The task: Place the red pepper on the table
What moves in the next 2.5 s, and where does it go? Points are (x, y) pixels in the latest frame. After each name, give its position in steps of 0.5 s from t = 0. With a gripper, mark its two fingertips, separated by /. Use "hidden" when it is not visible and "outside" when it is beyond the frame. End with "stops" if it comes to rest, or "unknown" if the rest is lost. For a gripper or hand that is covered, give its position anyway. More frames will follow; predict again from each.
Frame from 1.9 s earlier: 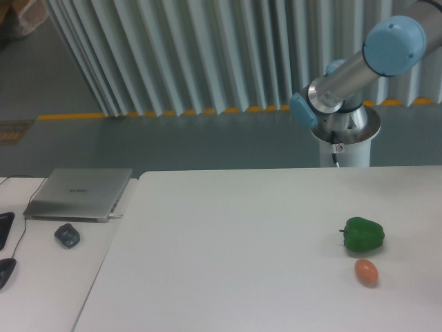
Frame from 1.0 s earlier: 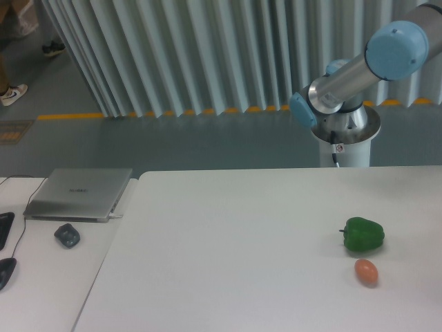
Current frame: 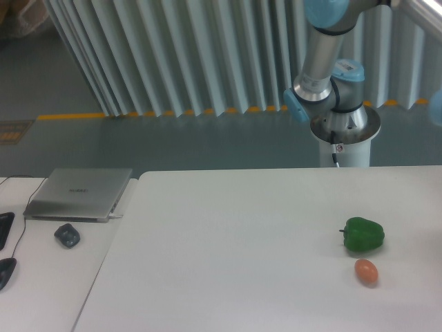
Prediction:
red bell pepper: hidden (415, 278) (404, 290) (403, 295) (428, 293) (428, 293)
gripper: outside (421, 276)/(416, 274) (415, 297)/(396, 288) (425, 299)/(387, 281) outside/(414, 235) outside

